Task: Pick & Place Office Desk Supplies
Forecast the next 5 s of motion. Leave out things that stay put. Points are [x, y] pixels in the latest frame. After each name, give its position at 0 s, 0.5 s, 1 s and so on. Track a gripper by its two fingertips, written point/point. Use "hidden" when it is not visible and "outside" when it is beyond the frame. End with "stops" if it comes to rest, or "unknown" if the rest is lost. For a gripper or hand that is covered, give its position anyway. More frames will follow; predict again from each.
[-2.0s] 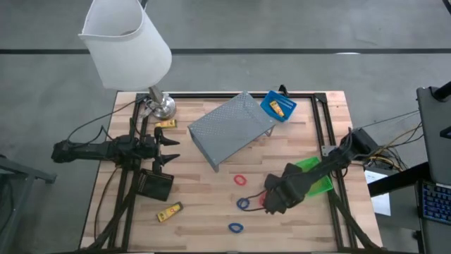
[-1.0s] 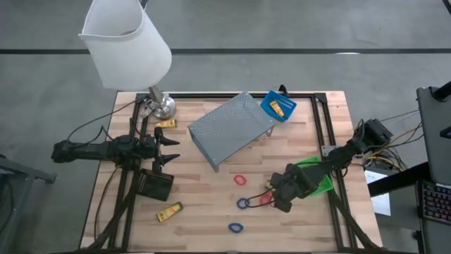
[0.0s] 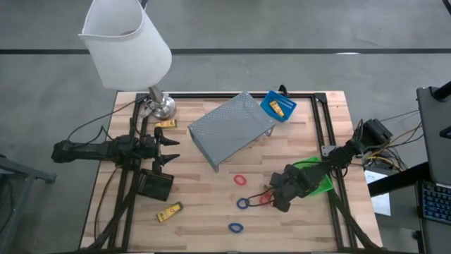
yellow glue tube: [276, 188] [276, 188] [275, 188] [275, 188] hidden hidden hidden hidden [274, 104] hidden hidden
robot's right gripper: [276, 194]/[279, 186] [277, 194]/[279, 188] [277, 192]/[278, 190] [276, 193]/[277, 190] [277, 187]/[279, 185] [284, 168]/[286, 166] [288, 139]/[291, 138] [288, 113]/[290, 112] [283, 98]/[285, 97] [277, 99]/[279, 99] [274, 102]/[276, 102]

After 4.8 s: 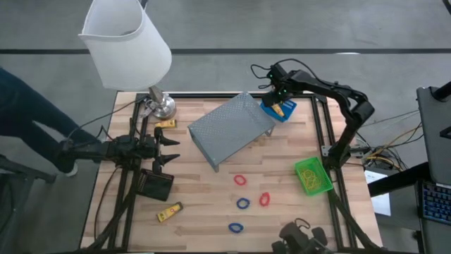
robot's right gripper: [275, 100]/[277, 99] [272, 105]/[274, 104] [271, 107]/[274, 106] [269, 107]/[273, 105] [270, 104]/[274, 103] [271, 98]/[275, 96] [267, 99]/[272, 96] [260, 112]/[264, 109] [269, 124]/[272, 119] stops

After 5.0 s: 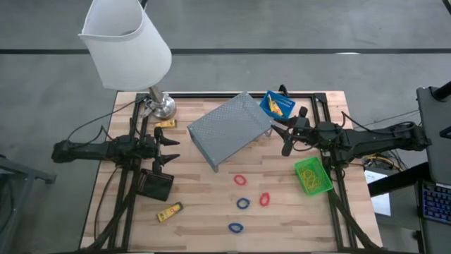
robot's left gripper: [180, 144]/[180, 155] [180, 144]/[180, 155] [180, 144]/[180, 155] [177, 141]/[178, 152] [181, 136]/[184, 148] [180, 136]/[184, 146] [164, 129]/[171, 138] [163, 128]/[171, 136] [162, 126]/[170, 133] [162, 125]/[170, 132] [162, 119]/[170, 126]

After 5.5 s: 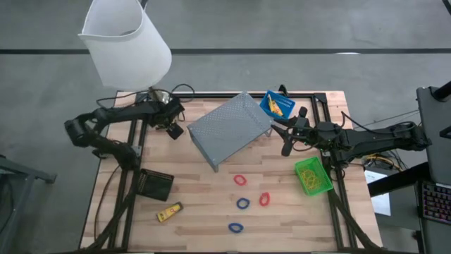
yellow glue tube: [166, 124] [166, 124] [166, 124] [166, 124] [166, 124] [166, 133] stops
robot's left gripper: [165, 120]/[172, 127] [167, 123]/[171, 129] [166, 122]/[170, 126] [168, 123]/[169, 124] [168, 125]/[169, 125] [173, 139]/[173, 139] [172, 138]/[172, 138] [164, 129]/[167, 130] [160, 127]/[170, 132] [160, 132]/[169, 136] [161, 135]/[167, 137]

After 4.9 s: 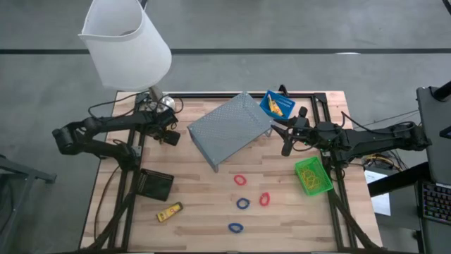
yellow glue tube: [166, 133] [166, 133] [167, 133] [168, 122] [184, 114] [209, 115] [230, 120] [241, 129] [243, 133] stops
robot's left gripper: [160, 134]/[167, 137] [163, 135]/[165, 137] [162, 136]/[164, 137] [167, 129]/[168, 129] [183, 118]/[184, 119] [206, 113]/[206, 115] [230, 121]/[230, 123] [242, 136]/[241, 137] stops

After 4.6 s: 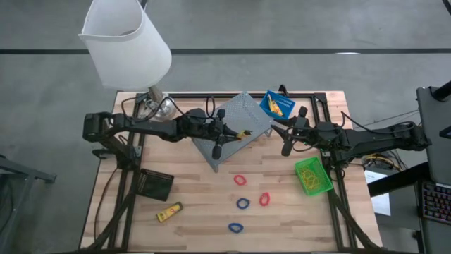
robot's right gripper: [270, 125]/[273, 120] [269, 125]/[271, 121] [262, 131]/[264, 124] [257, 136]/[260, 126] [247, 140]/[249, 129] [234, 141]/[236, 129] [238, 140]/[240, 131] [239, 137]/[240, 133] stops

